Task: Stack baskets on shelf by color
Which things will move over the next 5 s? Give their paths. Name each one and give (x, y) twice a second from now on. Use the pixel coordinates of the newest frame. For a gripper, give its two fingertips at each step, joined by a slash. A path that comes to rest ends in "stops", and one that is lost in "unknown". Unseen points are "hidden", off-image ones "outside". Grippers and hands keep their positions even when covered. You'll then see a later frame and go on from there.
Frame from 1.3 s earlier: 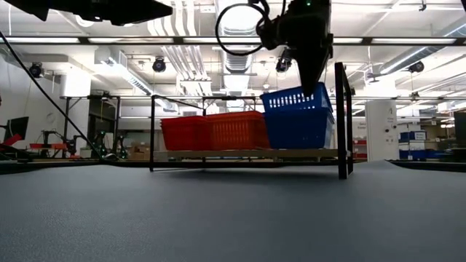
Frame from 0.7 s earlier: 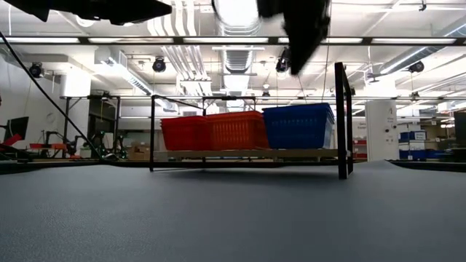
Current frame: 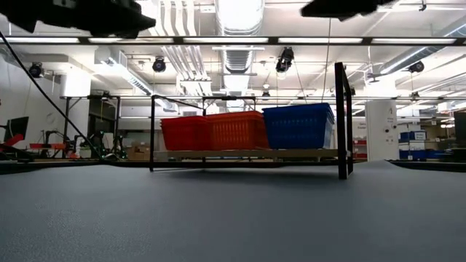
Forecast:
robot's left gripper: (155, 16)/(155, 16) (123, 23)/(122, 23) (106, 24)/(106, 24) (108, 41)/(108, 41) (110, 43)/(110, 43) (110, 40)/(110, 40) (111, 51)/(111, 51) (112, 54)/(112, 54) stops
robot's right gripper: (300, 6)/(299, 7) (340, 23)/(339, 23) (356, 21)/(355, 21) (365, 17)/(365, 17) (372, 22)/(372, 22) (368, 30)/(368, 30) (366, 62)/(366, 62) (364, 69)/(364, 69) stops

